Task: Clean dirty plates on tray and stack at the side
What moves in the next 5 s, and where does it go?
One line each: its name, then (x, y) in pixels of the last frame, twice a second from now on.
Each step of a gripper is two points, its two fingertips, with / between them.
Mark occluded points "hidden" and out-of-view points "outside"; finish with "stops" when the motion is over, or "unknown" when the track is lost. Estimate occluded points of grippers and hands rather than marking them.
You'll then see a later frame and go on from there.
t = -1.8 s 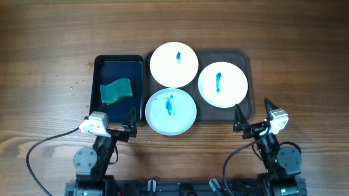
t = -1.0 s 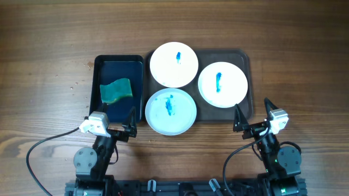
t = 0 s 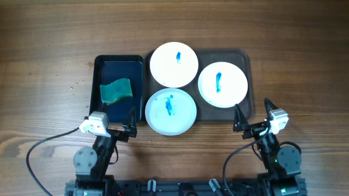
green sponge: (116, 91) (116, 91) (116, 91) (116, 91) (116, 91) (116, 91) (117, 93) (119, 94) (119, 96) stops
robot's left gripper: (106, 103)/(132, 107) (103, 104)/(130, 106) (101, 104)/(128, 105) (95, 84)/(124, 78) (94, 83)/(113, 77) (106, 81)/(115, 89) (110, 76)/(120, 87) (116, 89)/(129, 105) (113, 90)/(135, 92) (113, 86)/(132, 98) (113, 91)/(133, 101)
robot's right gripper: (237, 104)/(264, 99) (237, 104)/(265, 99) (231, 102)/(258, 95) (221, 68)/(247, 64) (223, 78)/(245, 77) (222, 78)/(246, 77) (221, 80)/(244, 79) stops

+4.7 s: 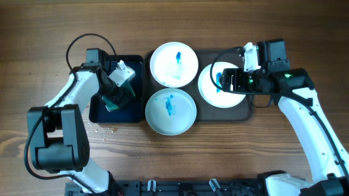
green sponge: (118, 96) (119, 100) (120, 103) (120, 103) (120, 100) (120, 94) (121, 88) (145, 79) (170, 69) (191, 70) (205, 87)
white plate: (222, 85) (222, 85) (222, 85) (222, 85) (222, 85) (222, 85) (222, 85) (221, 85) (219, 84) (217, 87) (214, 95)
robot's left gripper: (115, 88)/(131, 102) (111, 95)/(134, 94) (114, 98)/(133, 89) (108, 96)/(126, 96) (115, 104)/(131, 106) (122, 104)/(124, 104) (122, 89)/(122, 89) (155, 67)/(155, 67) (183, 66)/(183, 66) (190, 69)/(190, 69) (208, 89)/(208, 89)
robot's right gripper: (220, 80)/(245, 80) (220, 80)/(245, 80) (220, 81)/(245, 80) (220, 80)/(245, 80) (220, 80)/(245, 80) (220, 80)/(244, 80) (230, 80)/(239, 81) (235, 92)/(246, 95) (239, 90)/(246, 92) (236, 98)/(236, 98) (235, 101)/(235, 101)

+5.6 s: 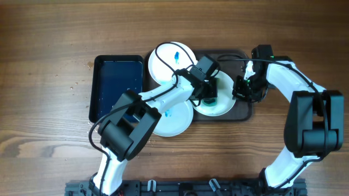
green sponge: (210, 92) (209, 89) (212, 83) (211, 79) (209, 76) (206, 84) (211, 73) (210, 66) (205, 69) (186, 68) (166, 65)
white plate with short blue mark: (172, 64) (168, 64) (167, 61) (167, 60) stops
white plate: (213, 93) (211, 89) (210, 85) (210, 84) (210, 84) (210, 84) (210, 83) (209, 81) (210, 84) (211, 84) (221, 74)
robot's left gripper: (212, 94)/(212, 94) (206, 88)/(207, 88) (214, 83)/(214, 83) (208, 90)/(208, 90) (207, 74)/(207, 74) (213, 94)/(213, 94) (210, 72)/(210, 72) (207, 60)/(207, 60) (210, 72)/(210, 72) (183, 70)/(183, 70) (160, 71)/(160, 71)
robot's right gripper: (234, 99)/(234, 99) (231, 92)/(231, 92) (230, 93)/(230, 93) (230, 93)/(230, 93) (230, 93)/(230, 93) (229, 94)/(230, 94) (229, 94)/(230, 94) (229, 93)/(229, 94) (229, 95)/(229, 95) (231, 95)/(231, 95) (248, 84)/(248, 84)

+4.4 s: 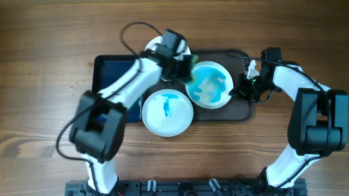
green sponge: (188, 69) (169, 65) (149, 61) (135, 60) (132, 62) (133, 62) stops
white plate: (209, 85) (220, 75) (230, 65) (230, 69) (222, 89) (243, 88) (264, 87) (277, 86) stops
light blue plate: (167, 113) (167, 113) (167, 113) (167, 113) (167, 113) (167, 113) (167, 113) (168, 113) (170, 113) (171, 113) (174, 111)
robot's left gripper: (190, 73)/(190, 73) (160, 70)/(160, 70) (154, 70)/(154, 70) (132, 63)/(132, 63) (131, 64)/(131, 64) (132, 64)/(132, 64) (135, 65)/(136, 65) stops
robot's right gripper: (230, 95)/(230, 95) (246, 84)/(246, 84) (255, 80)/(255, 80) (248, 58)/(248, 58) (238, 74)/(238, 74) (300, 84)/(300, 85) (296, 97)/(301, 100) (254, 78)/(261, 82) (186, 113)/(191, 114) (190, 107)/(195, 107) (197, 110)/(204, 110)

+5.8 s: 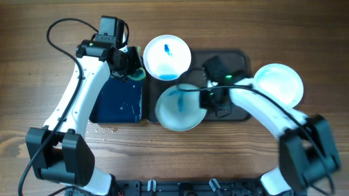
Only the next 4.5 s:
green sponge: (135, 64) (174, 71) (194, 88) (205, 92) (210, 93) (207, 88) (207, 88) (200, 90) (195, 89) (161, 63)
light blue plate: (181, 107) (205, 98) (208, 95) (209, 96) (209, 96) (209, 96) (207, 97) (199, 96) stops
robot's left gripper: (137, 67)/(137, 67) (177, 73)/(177, 73) (200, 92)/(200, 92) (211, 92)/(211, 92) (205, 97)/(206, 97) (209, 89)/(209, 89) (210, 91)/(210, 91) (201, 92)/(201, 92) (196, 92)/(196, 92) (164, 61)/(165, 61)
robot's right gripper: (206, 105)/(206, 105) (225, 108)/(225, 108) (228, 103)/(228, 103) (232, 96)/(232, 96) (232, 98)/(232, 98) (232, 99)/(232, 99) (230, 100)/(230, 100) (224, 103)/(224, 103) (223, 101)/(228, 104) (220, 99)/(225, 100)

